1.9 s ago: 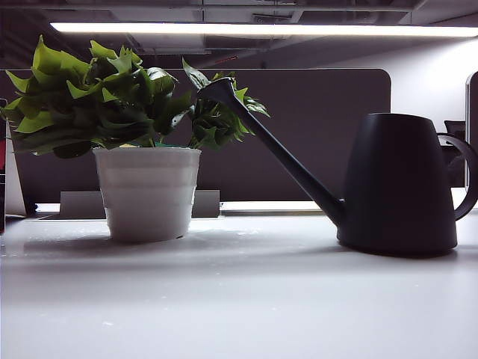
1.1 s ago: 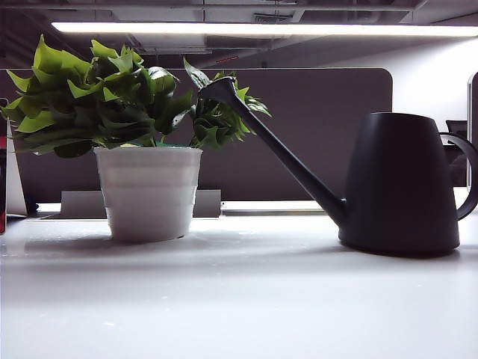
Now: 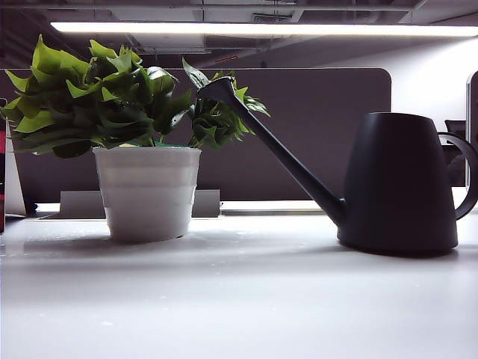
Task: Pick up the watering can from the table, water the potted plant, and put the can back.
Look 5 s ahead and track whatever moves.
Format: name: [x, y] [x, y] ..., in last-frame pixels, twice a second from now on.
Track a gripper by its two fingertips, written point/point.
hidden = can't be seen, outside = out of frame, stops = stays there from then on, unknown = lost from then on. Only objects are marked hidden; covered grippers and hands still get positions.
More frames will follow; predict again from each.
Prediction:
black watering can: [384, 182] [371, 123] [358, 64] [351, 34] [349, 78] [335, 82] [335, 81] [335, 78] [334, 73] [330, 69] [323, 62]
robot's left gripper: outside outside outside outside [97, 40]/[97, 40] [105, 38]/[105, 38] [104, 40]/[104, 40] stops
robot's right gripper: outside [453, 161]/outside [454, 74]/[458, 73] outside [384, 28]/[385, 25] [357, 19]/[358, 16] [357, 11]/[358, 8] [356, 7]/[357, 4] [356, 3]/outside [356, 3]/[357, 0] [359, 13]/[361, 11]

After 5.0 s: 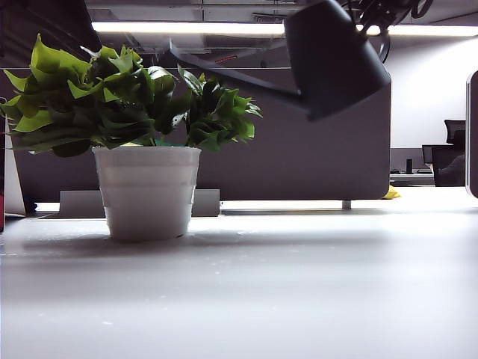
black watering can: [323, 61] hidden hidden [383, 51] [363, 107] [357, 151] [363, 177] [364, 180] stops
robot's left gripper: [102, 43]/[102, 43] outside outside outside outside outside outside outside outside outside outside
robot's right gripper: [360, 13]/[362, 11] outside outside [471, 36]/[476, 35] [444, 110]/[448, 109] [431, 135]/[435, 134] [435, 160]/[439, 159] [416, 147]/[455, 140] [441, 140]/outside outside outside

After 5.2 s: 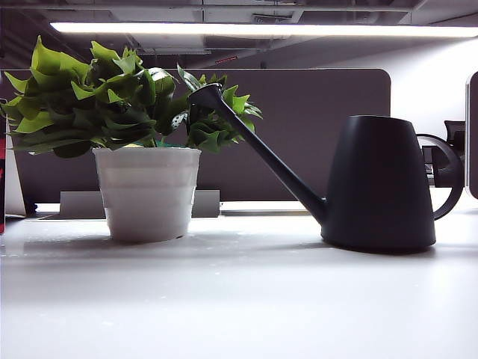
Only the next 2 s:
robot's left gripper: outside [7, 157]/[7, 157] [9, 157]/[9, 157] outside outside

